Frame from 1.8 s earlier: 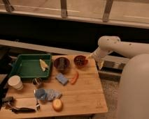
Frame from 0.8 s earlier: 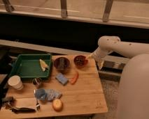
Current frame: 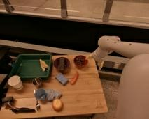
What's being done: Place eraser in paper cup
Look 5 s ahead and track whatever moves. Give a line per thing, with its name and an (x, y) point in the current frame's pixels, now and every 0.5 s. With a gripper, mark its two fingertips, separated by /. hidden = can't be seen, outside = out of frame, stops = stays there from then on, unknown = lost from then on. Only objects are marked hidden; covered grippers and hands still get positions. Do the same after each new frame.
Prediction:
robot's right gripper: (88, 59)/(101, 68) (84, 58)/(97, 66) (67, 55)/(81, 61) (63, 55)/(77, 60) (61, 57)/(75, 61) (55, 56)/(68, 60) stops

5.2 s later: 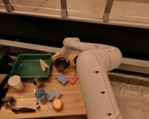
dark gray eraser: (61, 64) (61, 64) (60, 63) (59, 63) (58, 61) (59, 56) (53, 55) (47, 56) (40, 57) (33, 58) (25, 60)
robot's right gripper: (56, 57)/(68, 61) (57, 58)/(67, 61) (61, 59)/(64, 60) (62, 60)/(63, 60) (62, 58)/(63, 59) (63, 54)/(64, 54) (58, 52)/(59, 52) (47, 53)/(48, 53) (47, 53)/(48, 53) (37, 54)/(38, 54) (29, 55)/(30, 55)

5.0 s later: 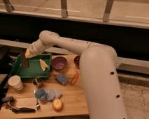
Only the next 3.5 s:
dark gray eraser: (25, 60) (25, 60) (14, 66) (10, 70) (9, 73) (11, 74) (12, 75) (13, 75)
robot's right gripper: (29, 55)/(30, 55) (30, 56)/(31, 56) (20, 61)/(21, 60) (13, 66)/(14, 66) (14, 69)/(14, 68) (14, 69)/(17, 69) (12, 72)/(22, 69) (11, 73)/(24, 69)

